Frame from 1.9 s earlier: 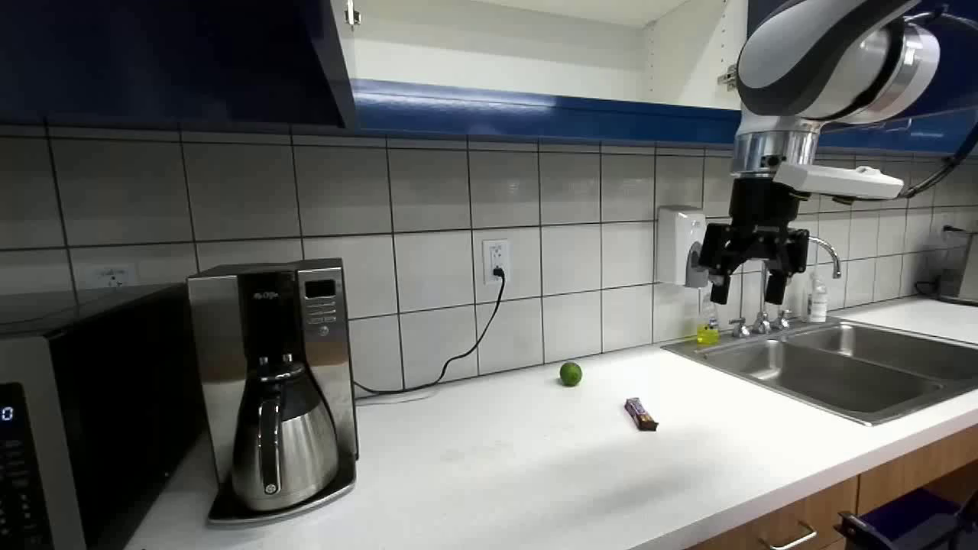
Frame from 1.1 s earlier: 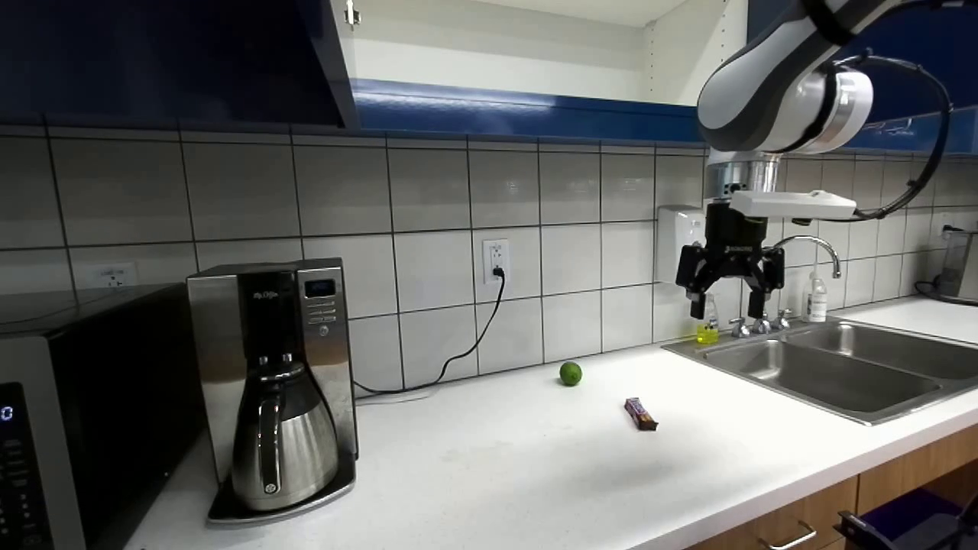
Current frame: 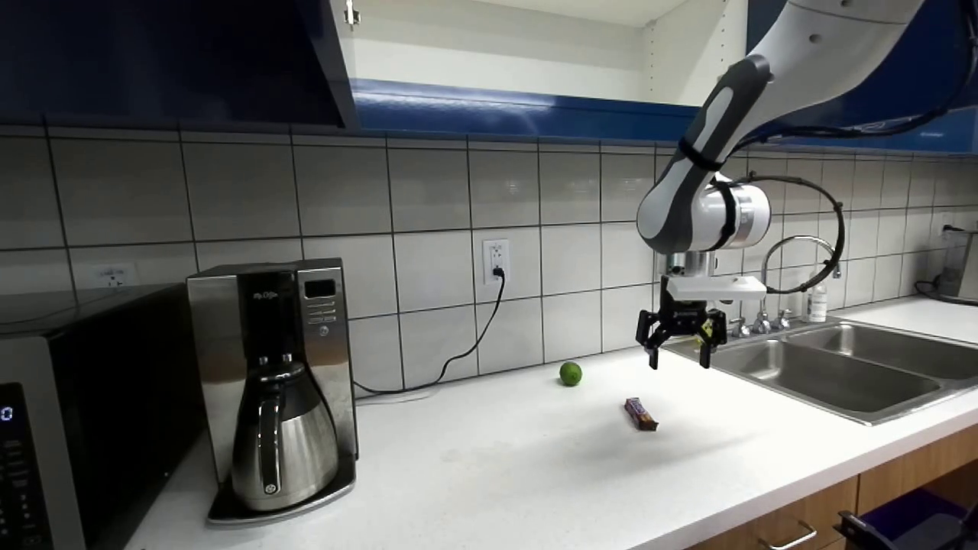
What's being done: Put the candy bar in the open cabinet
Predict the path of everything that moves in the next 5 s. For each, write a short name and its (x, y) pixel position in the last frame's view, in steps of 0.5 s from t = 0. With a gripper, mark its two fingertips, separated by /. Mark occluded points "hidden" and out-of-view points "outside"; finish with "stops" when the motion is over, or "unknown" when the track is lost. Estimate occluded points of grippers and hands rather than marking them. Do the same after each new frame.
gripper: (702, 366)/(657, 369) (688, 382)/(644, 383) (679, 391)/(637, 393) (671, 395)/(630, 397) (673, 397)/(631, 398) (674, 401)/(631, 402) (668, 403)/(626, 404) (662, 405)/(620, 407) (659, 409)/(618, 411) (657, 411)/(620, 413) (644, 415)/(631, 416)

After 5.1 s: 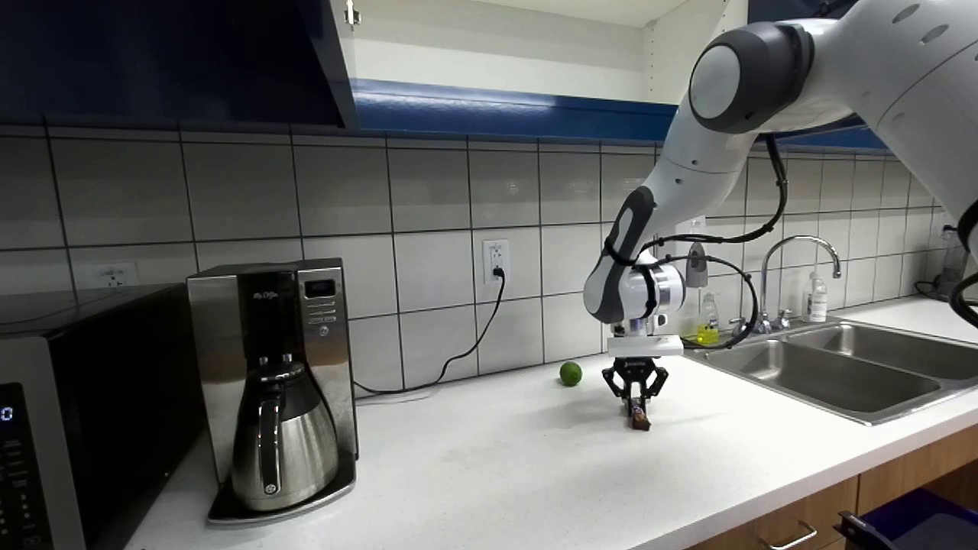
brown wrapped candy bar: (637, 414) (636, 413) (642, 409) (648, 405) (659, 401) (679, 388) (687, 336) (698, 244) (706, 139) (684, 69) (649, 48)
gripper: (643, 414)/(632, 415) (640, 412)/(630, 413) (636, 400)/(626, 403) (636, 396)/(627, 400) (657, 398)/(648, 403) (677, 389)/(667, 394) (684, 331)/(675, 336) (699, 241)/(687, 244) (706, 133)/(693, 135) (686, 61)/(674, 63) (649, 46)/(637, 47)

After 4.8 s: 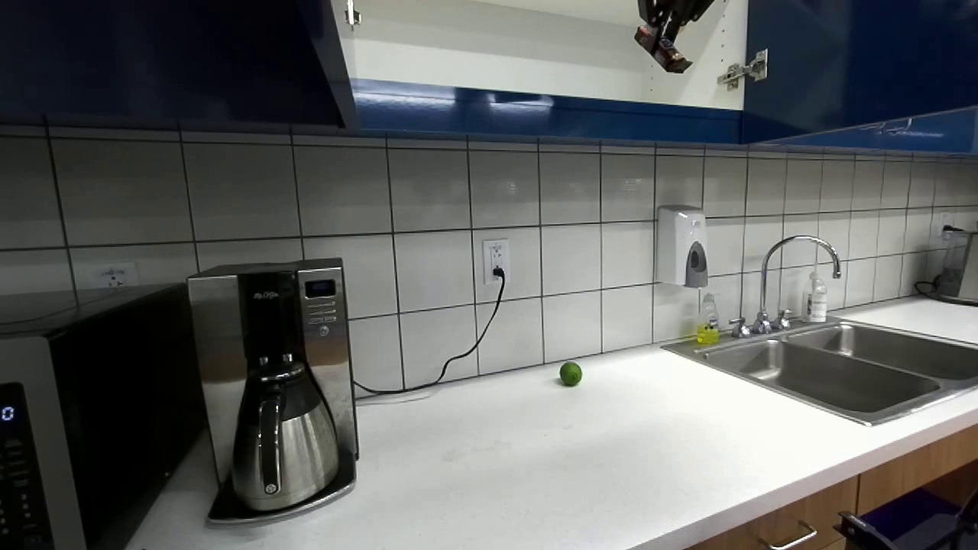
brown wrapped candy bar: (662, 50) (630, 45) (613, 46) (598, 66) (588, 80) (582, 92) stops
gripper: (664, 49)/(652, 51) (633, 44)/(621, 45) (616, 46)/(605, 47) (601, 64)/(591, 65) (588, 87)/(578, 88) (586, 92)/(573, 94) (597, 90)/(562, 95) (604, 77)/(565, 82) (619, 60)/(577, 64) (639, 57)/(594, 56) (681, 95)/(636, 97)

